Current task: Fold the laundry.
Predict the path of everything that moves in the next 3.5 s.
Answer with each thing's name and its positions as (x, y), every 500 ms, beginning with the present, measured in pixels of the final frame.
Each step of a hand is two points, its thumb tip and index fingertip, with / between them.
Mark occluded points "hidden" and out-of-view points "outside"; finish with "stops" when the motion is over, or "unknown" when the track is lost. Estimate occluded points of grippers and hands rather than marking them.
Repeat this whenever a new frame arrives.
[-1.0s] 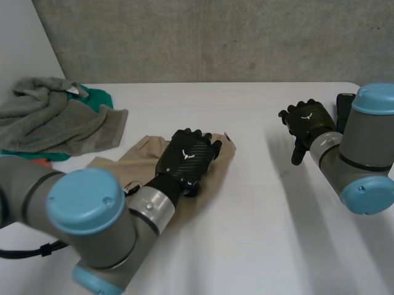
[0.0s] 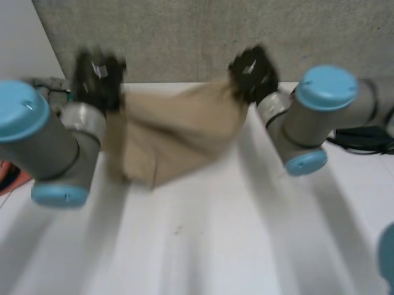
tan shorts: (172, 130) (206, 178) (213, 188) (220, 157) (224, 139) (220, 181) (205, 127) (187, 32)
left robot hand: (121, 106)/(122, 77) (138, 200)/(153, 157) (142, 235)/(166, 179) (151, 185)/(164, 142) (141, 144)/(147, 105) (138, 196)/(153, 152) outside outside
right robot hand: (239, 97)/(232, 75) (289, 195)/(264, 155) (308, 204)/(277, 156) (319, 136)/(301, 105) (315, 88)/(302, 61) (294, 164)/(272, 131) (291, 115)/(272, 91) (298, 9)/(289, 0)

